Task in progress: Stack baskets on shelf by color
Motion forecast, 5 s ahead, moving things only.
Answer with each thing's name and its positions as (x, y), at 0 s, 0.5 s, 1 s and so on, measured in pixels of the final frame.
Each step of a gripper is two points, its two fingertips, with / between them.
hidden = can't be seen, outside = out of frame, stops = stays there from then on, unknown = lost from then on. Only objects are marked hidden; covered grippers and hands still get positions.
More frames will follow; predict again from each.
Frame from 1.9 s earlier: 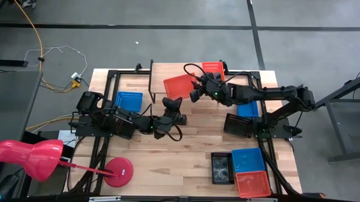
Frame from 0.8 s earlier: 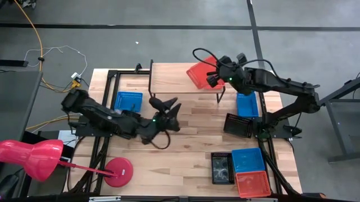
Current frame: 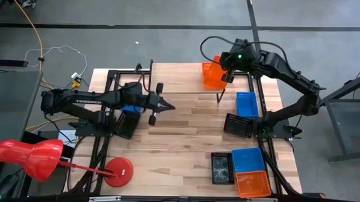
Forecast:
robot's right gripper: (222, 58)/(222, 58) (215, 57)/(215, 57) (211, 59)/(211, 59) (211, 62)/(211, 62) (211, 63)/(211, 60) (212, 63)/(213, 58) (213, 71)/(213, 67) (206, 93)/(205, 89) (216, 128)/(215, 124) (229, 151)/(230, 147) (235, 182)/(239, 179)

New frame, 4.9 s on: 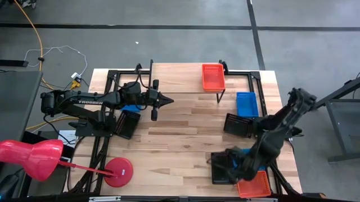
red plastic basket: (253, 184) (253, 184) (253, 184) (253, 184) (246, 189) (213, 155) (202, 100) (204, 71) (208, 68) (213, 65) (214, 67)
robot's left gripper: (174, 101)/(174, 101) (174, 101)/(174, 101) (174, 101)/(174, 101) (174, 101)/(174, 101) (174, 101)/(174, 101) (174, 101)/(174, 101) (173, 107)/(173, 107) (172, 112)/(172, 112) stops
robot's right gripper: (233, 177)/(236, 174) (236, 189)/(241, 187) (237, 185)/(242, 184) (239, 184)/(241, 183) (236, 201)/(236, 201) (212, 175)/(212, 175) (204, 112)/(204, 112) (209, 84)/(209, 84) (211, 82)/(211, 82) (215, 78)/(215, 78) (220, 84)/(220, 84)

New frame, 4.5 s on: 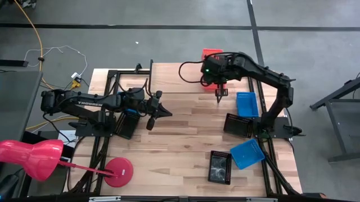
red plastic basket: (213, 65) (214, 67) (215, 70) (215, 73) (214, 75) stops
robot's left gripper: (172, 115)/(172, 115) (172, 114)/(172, 114) (172, 114)/(172, 114) (172, 114)/(172, 114) (172, 114)/(172, 114) (172, 114)/(172, 115) (172, 115)/(172, 115) (172, 114)/(172, 114) (172, 113)/(172, 113) (168, 113)/(168, 113) (159, 109)/(159, 109)
robot's right gripper: (215, 78)/(215, 78) (220, 84)/(220, 84) (218, 86)/(218, 86) (218, 85)/(218, 85) (217, 86)/(217, 81) (218, 93)/(218, 89) (213, 102)/(213, 102) (207, 93)/(207, 93) (203, 94)/(203, 94) (211, 111)/(211, 111) (204, 121)/(204, 121)

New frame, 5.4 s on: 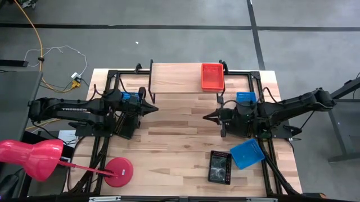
blue plastic basket: (247, 104) (247, 104) (247, 104) (247, 104) (247, 104) (246, 104) (245, 104) (241, 106) stops
robot's right gripper: (202, 118)/(202, 118) (216, 123)/(217, 120) (234, 109)/(239, 107) (238, 112)/(244, 110) (243, 116)/(248, 114) (247, 115)/(249, 113) (239, 114)/(242, 112) (230, 112)/(232, 111) (229, 113)/(231, 112) (227, 114)/(229, 112) (229, 114)/(232, 111)

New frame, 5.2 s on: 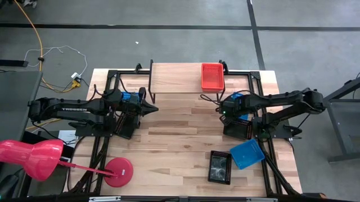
blue plastic basket: (240, 106) (241, 105) (242, 105) (242, 104) (243, 104) (242, 96) (238, 84) (228, 63) (180, 69) (189, 74) (191, 76)
robot's right gripper: (228, 114)/(232, 111) (228, 115)/(232, 112) (236, 115)/(239, 112) (237, 116)/(240, 113) (238, 115)/(240, 112) (243, 112)/(243, 112) (233, 99)/(233, 99) (225, 74)/(225, 74) (184, 85)/(184, 85) (189, 88)/(189, 88) (191, 89)/(191, 89)

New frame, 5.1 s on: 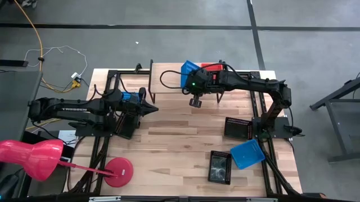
robot's right gripper: (191, 89)/(191, 89) (191, 87)/(192, 86) (189, 88)/(191, 84) (198, 115)/(199, 111) (227, 150)/(229, 146) (236, 164)/(238, 160) (236, 164)/(240, 161) (235, 165)/(239, 162) stops

